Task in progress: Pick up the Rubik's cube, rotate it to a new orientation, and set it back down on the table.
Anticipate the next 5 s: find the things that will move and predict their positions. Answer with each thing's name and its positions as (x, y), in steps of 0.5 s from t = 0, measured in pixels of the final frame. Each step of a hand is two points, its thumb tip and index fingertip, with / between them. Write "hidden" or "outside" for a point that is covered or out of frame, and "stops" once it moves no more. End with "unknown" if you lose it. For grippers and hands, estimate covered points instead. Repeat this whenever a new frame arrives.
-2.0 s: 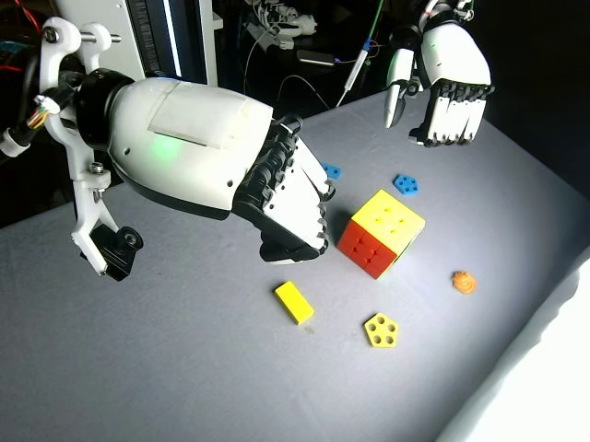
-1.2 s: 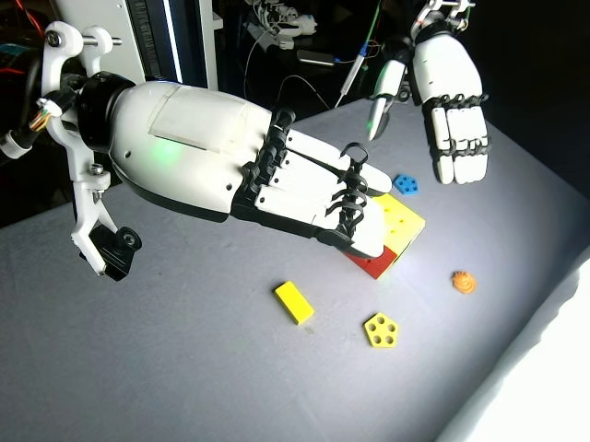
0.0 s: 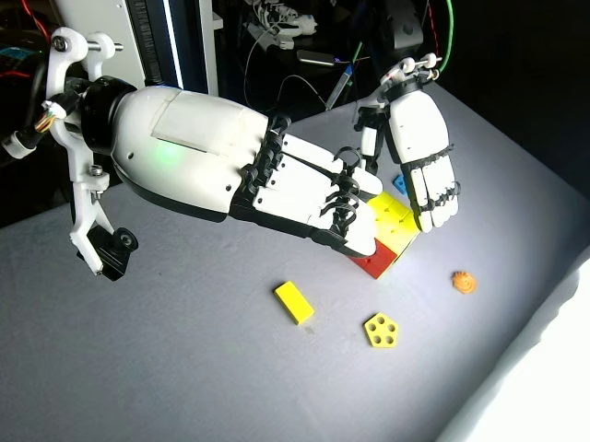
Rubik's cube: (380, 234) (380, 234) (380, 234) (380, 234) (380, 234) (380, 234) (379, 234) (369, 230) (352, 218) (353, 205) (358, 204)
left robot hand: (289, 173)/(380, 190) (292, 168)/(382, 180) (292, 168)/(381, 181) (291, 168)/(381, 182) (291, 168)/(380, 181) (291, 169)/(378, 182) (290, 169)/(376, 183) (289, 168)/(374, 182) (283, 156)/(364, 167) (273, 142)/(347, 146) (274, 165)/(336, 175)
right robot hand: (369, 182)/(425, 230) (370, 191)/(429, 240) (367, 195)/(426, 249) (365, 200)/(424, 255) (365, 203)/(424, 260) (366, 203)/(426, 261) (366, 201)/(422, 258) (360, 194)/(405, 253) (348, 180)/(390, 246) (346, 166)/(394, 234) (344, 167)/(400, 233)

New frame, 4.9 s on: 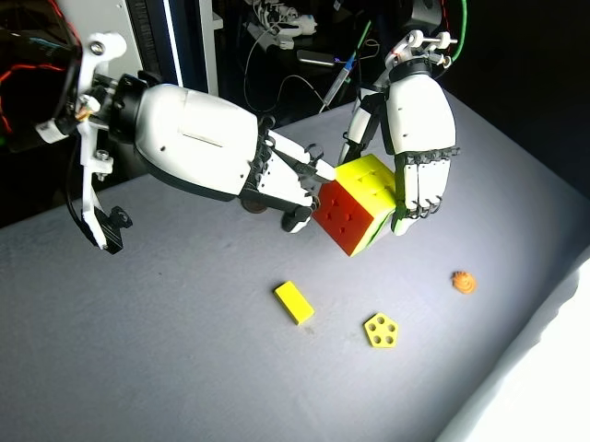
Rubik's cube: (357, 204) (365, 204) (370, 205) (376, 205) (377, 205) (379, 205) (382, 204) stops
left robot hand: (272, 166)/(334, 176) (281, 164)/(343, 171) (291, 163)/(351, 169) (301, 163)/(360, 166) (306, 164)/(365, 168) (303, 167)/(359, 172) (297, 175)/(346, 182) (297, 184)/(343, 196) (300, 188)/(344, 201) (304, 188)/(349, 195) (300, 190)/(345, 200)
right robot hand: (342, 168)/(397, 233) (350, 167)/(409, 233) (355, 166)/(415, 233) (360, 165)/(421, 232) (360, 165)/(422, 233) (360, 166)/(424, 232) (361, 171)/(426, 232) (366, 172)/(434, 231) stops

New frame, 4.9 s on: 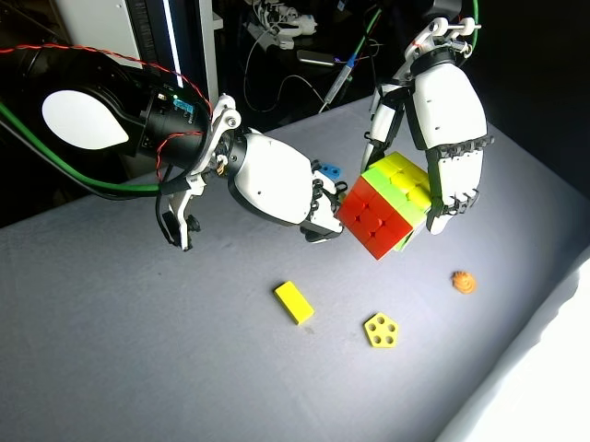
Rubik's cube: (384, 204) (384, 204) (384, 204) (378, 209) (366, 215) (355, 221) stops
left robot hand: (302, 191)/(347, 199) (291, 188)/(341, 204) (279, 185)/(335, 208) (280, 178)/(340, 201) (282, 174)/(345, 196) (283, 173)/(347, 194) (283, 173)/(347, 194) (282, 174)/(345, 194) (281, 174)/(343, 194) (280, 175)/(337, 194) (276, 179)/(310, 192)
right robot hand: (365, 171)/(434, 232) (365, 171)/(434, 232) (365, 171)/(433, 232) (360, 176)/(423, 235) (351, 182)/(402, 240) (344, 190)/(388, 246) (343, 190)/(385, 247) (333, 183)/(393, 245) (323, 174)/(399, 241) (320, 163)/(394, 225) (341, 152)/(379, 195)

